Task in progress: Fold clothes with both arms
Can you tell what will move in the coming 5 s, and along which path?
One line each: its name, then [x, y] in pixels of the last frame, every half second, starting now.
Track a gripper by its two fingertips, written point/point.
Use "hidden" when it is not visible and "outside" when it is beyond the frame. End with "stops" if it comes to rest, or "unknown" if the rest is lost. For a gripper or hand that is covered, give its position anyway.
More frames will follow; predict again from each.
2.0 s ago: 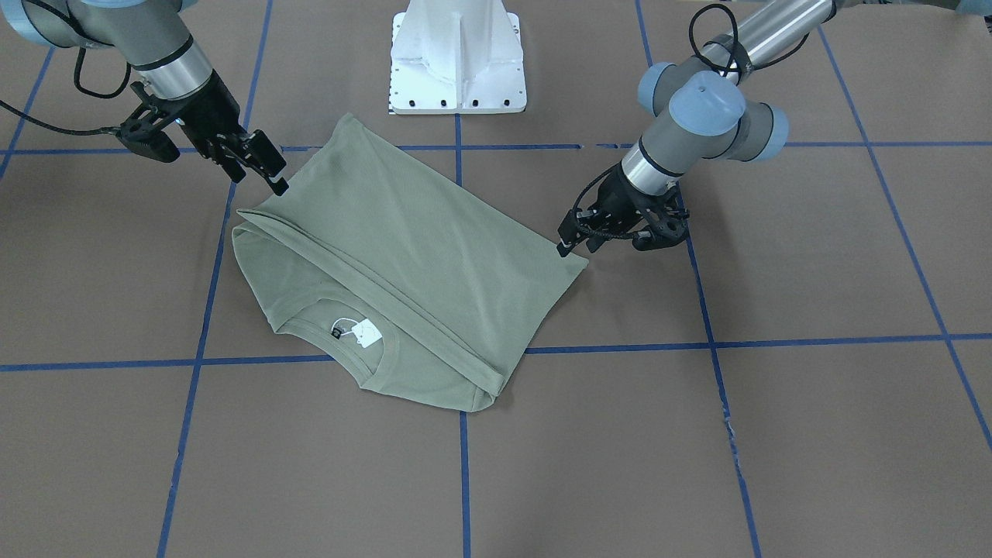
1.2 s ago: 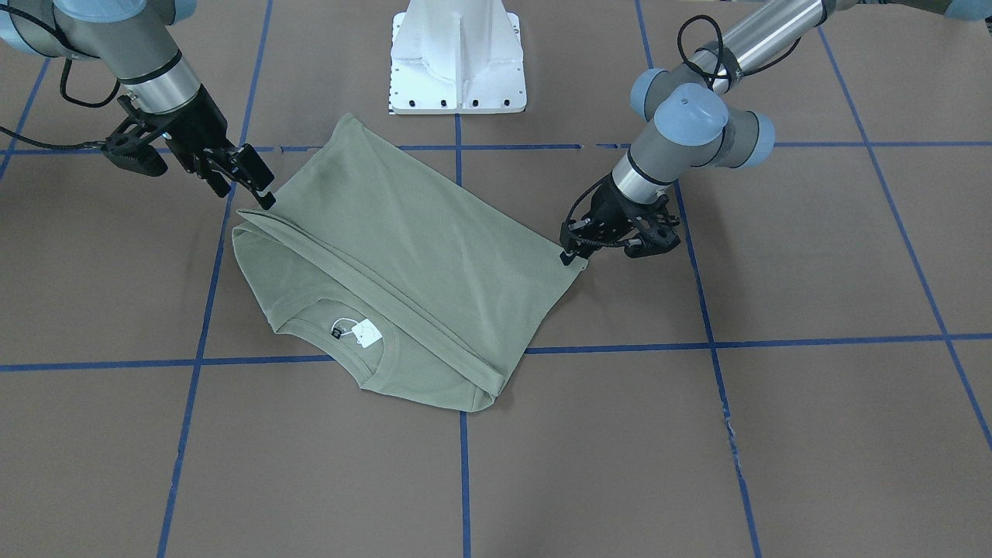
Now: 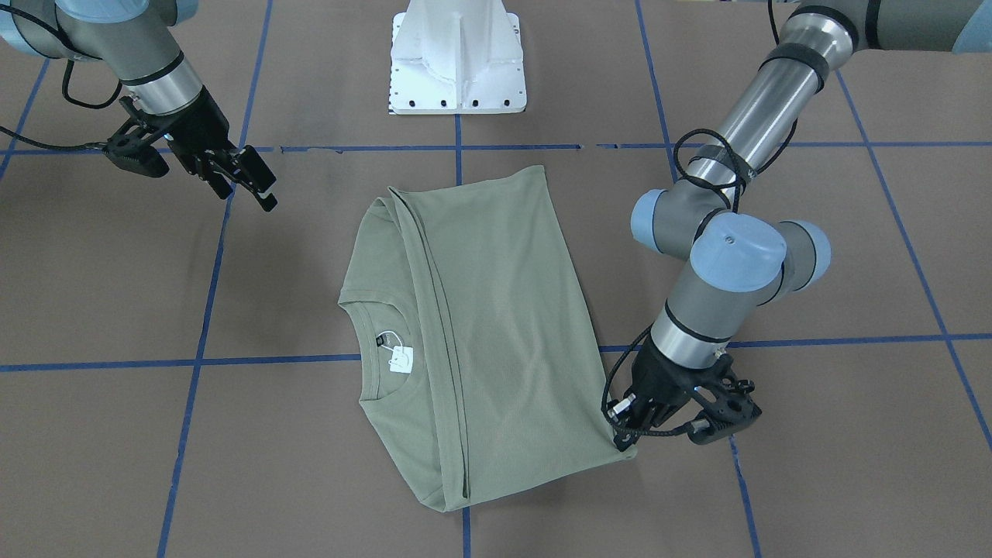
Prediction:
green T-shirt: [479, 339] [489, 357] [493, 364] stops
robot's left gripper: [623, 444]/[622, 444] [615, 495]/[614, 495] [628, 476]/[603, 484] [660, 400]/[636, 403] [679, 390]/[657, 393] [685, 390]/[662, 393] [687, 391]/[664, 394] [685, 390]/[662, 393] [709, 329]/[688, 327] [733, 269]/[712, 264] [738, 264]/[718, 258]
robot's right gripper: [273, 209]/[232, 198] [299, 216]/[257, 207] [363, 234]/[318, 224] [441, 235]/[389, 233] [463, 226]/[412, 234] [442, 228]/[392, 238] [376, 207]/[325, 218] [370, 195]/[318, 207] [424, 256]/[373, 269] [432, 304]/[380, 316] [371, 340]/[315, 352]

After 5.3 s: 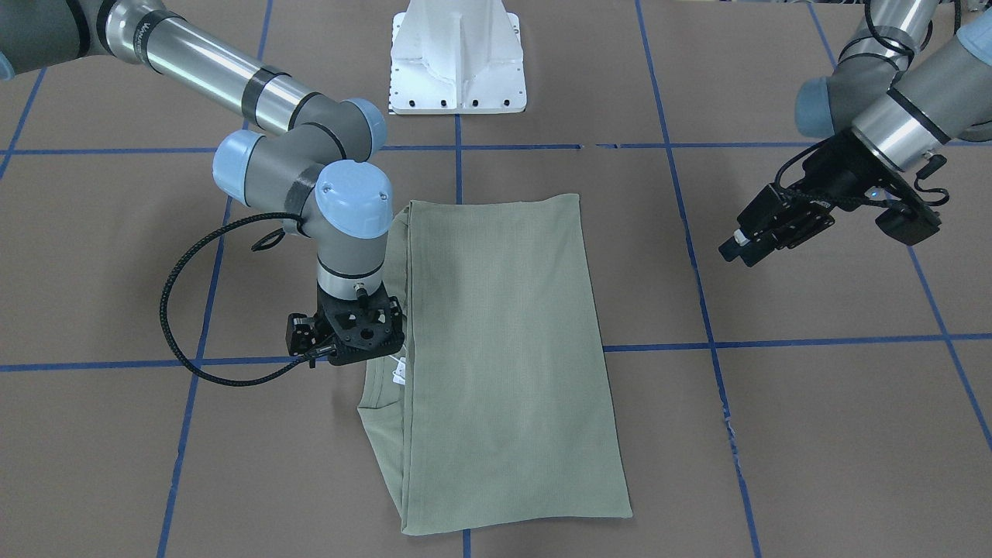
green T-shirt: [493, 364] [493, 364] [493, 364] [493, 364] [493, 364] [493, 364] [487, 356] [476, 340] [464, 325] [458, 315] [455, 308]
robot's left gripper: [743, 263]/[723, 257] [742, 264]/[722, 258] [741, 266]/[721, 261] [742, 267]/[721, 262] [743, 268]/[723, 263] [744, 268]/[724, 263] [744, 267]/[724, 262] [735, 266]/[716, 261] [638, 233]/[620, 233] [563, 185]/[544, 188] [552, 161]/[531, 167]
robot's right gripper: [373, 349]/[314, 362] [412, 293]/[354, 290] [417, 244]/[372, 227] [425, 225]/[386, 205] [426, 229]/[388, 210] [428, 234]/[394, 216] [421, 231]/[407, 223] [404, 222]/[401, 220] [385, 191]/[382, 189] [383, 166]/[380, 164] [383, 163]/[380, 162]

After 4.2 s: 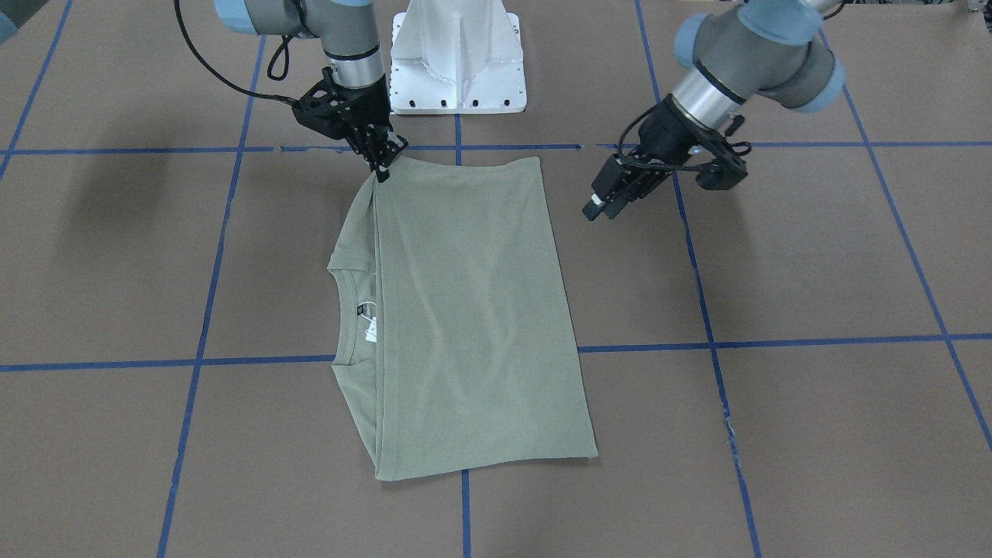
green T-shirt: [460, 319] [457, 313] [454, 306] [453, 302] [451, 297] [446, 274] [444, 275] [446, 297] [447, 319] stops
robot's left gripper: [604, 217]/[586, 218] [557, 175]/[537, 179] [547, 156]/[526, 162] [540, 153]/[521, 158] [526, 154]/[525, 154] [511, 105]/[510, 105] [499, 116]/[498, 116] [543, 229]/[542, 229] [559, 309]/[558, 309] [599, 372]/[584, 376] [621, 378]/[600, 382]
robot's right gripper: [384, 180]/[381, 178] [383, 164]/[380, 162] [383, 163]/[380, 162] [383, 163]/[380, 161] [384, 162]/[381, 161] [376, 140]/[373, 138] [366, 170]/[363, 169] [375, 284]/[371, 282] [389, 344]/[385, 341] [375, 403]/[351, 390] [345, 427]/[297, 405]

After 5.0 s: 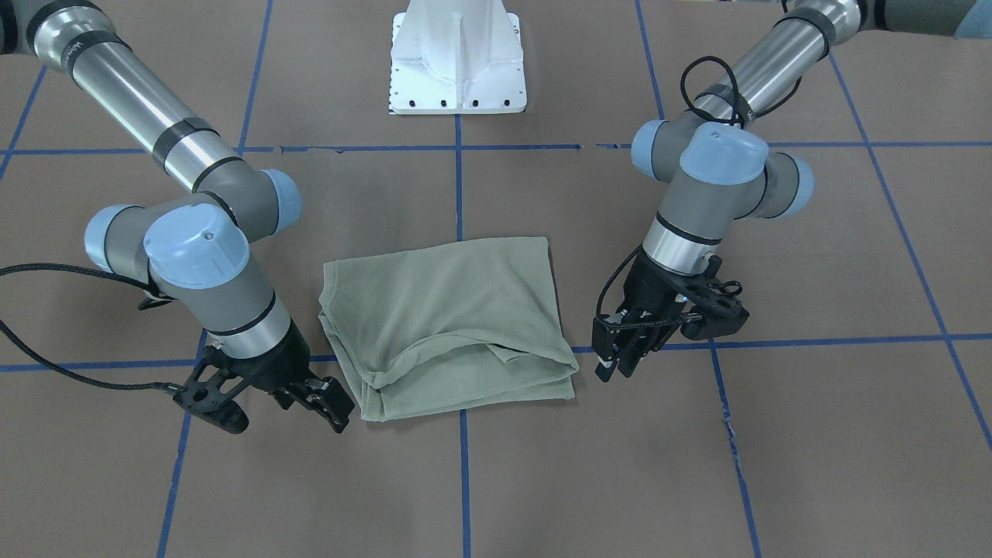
robot's left gripper: [624, 375]/[602, 379] [723, 343]/[698, 340] [906, 325]/[876, 317] outside outside outside/[988, 242] outside/[982, 237] outside/[981, 238] outside/[981, 237] outside outside
robot's right gripper: [339, 427]/[291, 406] [166, 417]/[110, 408] outside outside outside outside outside outside stops

